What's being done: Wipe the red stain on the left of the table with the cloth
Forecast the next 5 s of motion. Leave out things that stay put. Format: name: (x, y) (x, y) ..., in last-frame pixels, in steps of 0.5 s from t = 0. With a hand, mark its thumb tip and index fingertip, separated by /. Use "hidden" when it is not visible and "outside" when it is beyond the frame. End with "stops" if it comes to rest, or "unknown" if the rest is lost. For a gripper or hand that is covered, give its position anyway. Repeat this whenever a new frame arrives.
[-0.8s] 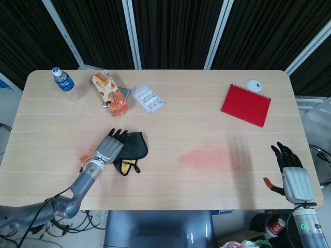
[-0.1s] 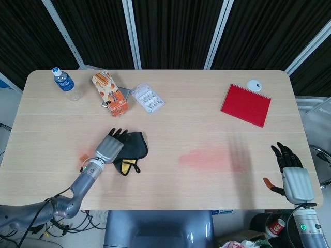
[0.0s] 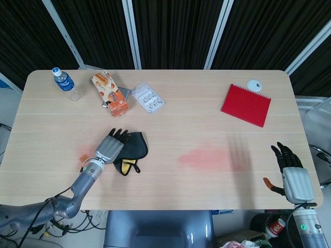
black and yellow cloth: (130, 151) (130, 151) (129, 151) (124, 153) (113, 156) (99, 157) (85, 148) (91, 155) (94, 159) (82, 152) (83, 154)
left robot hand: (122, 152)/(130, 135) (122, 152)/(129, 136) (121, 152)/(126, 140) (116, 154)/(118, 149) (106, 158)/(107, 153) (91, 159)/(92, 153) (76, 149)/(78, 144) (84, 158)/(86, 153) (87, 162)/(89, 157) (75, 154)/(77, 148) (76, 156)/(78, 151)
right robot hand: (265, 179)/(272, 146) (265, 179)/(272, 146) (265, 179)/(272, 146) (264, 179)/(271, 147) (260, 179)/(266, 147) (250, 179)/(254, 147) (241, 179)/(243, 148) (241, 178)/(243, 147) (240, 178)/(242, 147) stops

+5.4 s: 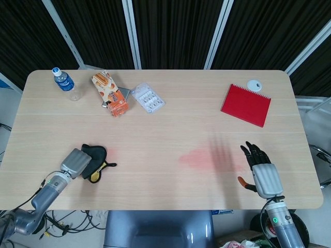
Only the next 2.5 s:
black and yellow cloth: (94, 161) (92, 165) (84, 156) (93, 149) (113, 147) (125, 145)
left robot hand: (86, 165)/(89, 160) (85, 168)/(88, 163) (77, 158)/(79, 152) (85, 150)/(87, 145) (103, 149)/(106, 140) (110, 150)/(120, 127)

